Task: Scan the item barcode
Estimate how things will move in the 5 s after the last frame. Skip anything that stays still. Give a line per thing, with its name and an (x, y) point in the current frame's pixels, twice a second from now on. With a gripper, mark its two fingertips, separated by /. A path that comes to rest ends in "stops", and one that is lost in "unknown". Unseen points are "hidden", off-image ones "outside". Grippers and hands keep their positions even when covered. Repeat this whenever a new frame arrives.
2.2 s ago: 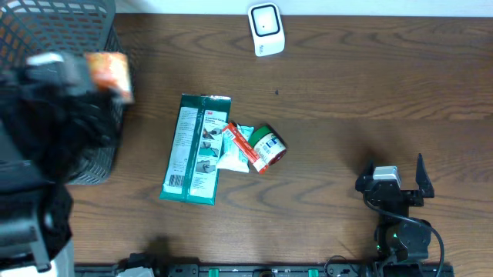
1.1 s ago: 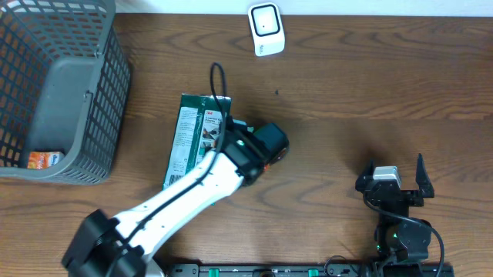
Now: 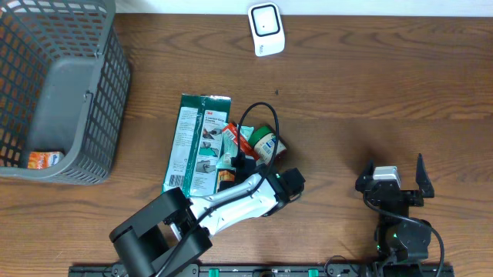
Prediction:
robot's left gripper: (221, 194)/(224, 194) (226, 189)/(234, 191) (230, 192)/(238, 194) (230, 188)/(247, 192) (214, 148)/(251, 152) (48, 92)/(86, 63) outside/(11, 121) (23, 158)/(35, 140) (31, 158)/(43, 142) (41, 159)/(50, 146) (51, 157)/(53, 155)

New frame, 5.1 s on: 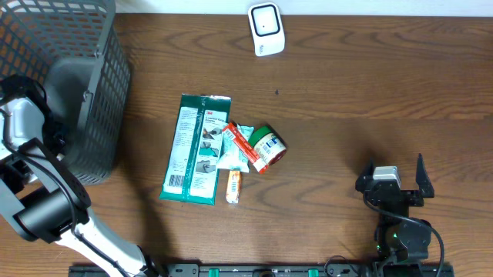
small orange and white packet: (45, 160) (44, 120) (84, 84) (189, 99) (258, 160) (281, 215) hidden hidden hidden hidden (264, 202)
robot's left gripper: (52, 156)/(53, 155) (17, 112)/(18, 110) (65, 72)/(65, 71) (185, 84)/(185, 84) (272, 157)/(273, 157) (282, 192)/(284, 193) (278, 212)/(285, 223) (288, 211)/(295, 225) (282, 214)/(289, 228) (282, 208)/(290, 223) (274, 192)/(281, 204)

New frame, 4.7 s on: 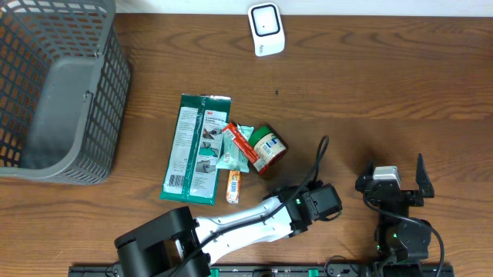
small orange and white packet: hidden (264, 202) (264, 199) (264, 198) (263, 197) (262, 195) (269, 194) (283, 192) (275, 201) (272, 199) (268, 194)
robot's left gripper: (278, 198)/(286, 212) (270, 196)/(278, 208) (272, 199)/(285, 210) (270, 203)/(282, 214) (270, 202)/(278, 210) (268, 197)/(273, 203) (280, 195)/(281, 196) (290, 186)/(291, 186) (277, 196)/(278, 196) (275, 195)/(276, 195) (270, 191)/(271, 191)

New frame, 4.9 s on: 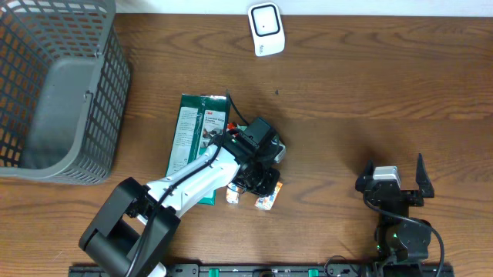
small orange and white packet: (268, 195) (267, 193) (262, 191) (261, 190) (269, 192) (281, 194) (285, 195) stops
robot's left gripper: (270, 191)/(271, 191) (265, 188)/(271, 190) (261, 185)/(269, 189) (261, 187)/(262, 187) (284, 191)/(285, 191) (284, 193)/(288, 194) (278, 191)/(290, 194) (274, 177)/(290, 183) (214, 137)/(238, 140) (161, 119)/(196, 117) (159, 118)/(194, 117)

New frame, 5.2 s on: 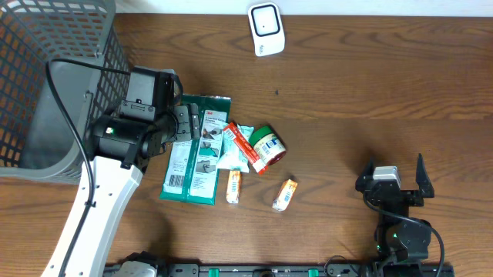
robot's right gripper: (373, 159)/(417, 155) (373, 159)/(417, 155) (373, 159)/(417, 155) (373, 159)/(417, 155) (373, 159)/(417, 155) (373, 159)/(417, 155) (373, 159)/(417, 155) (373, 159)/(417, 155) (342, 165)/(383, 149) (329, 172)/(368, 151) (348, 145)/(396, 125)

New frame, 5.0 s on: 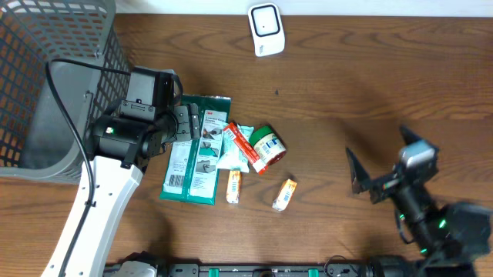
robot's right gripper: (348, 145)/(396, 125) (339, 117)/(379, 104) (311, 110)/(330, 111) (259, 132)/(289, 127) (250, 140)/(277, 128) (248, 136)/(274, 122) (254, 139)/(280, 124) (257, 146)/(279, 134) (251, 142)/(274, 130) (256, 142)/(275, 133) (267, 113)/(297, 107)

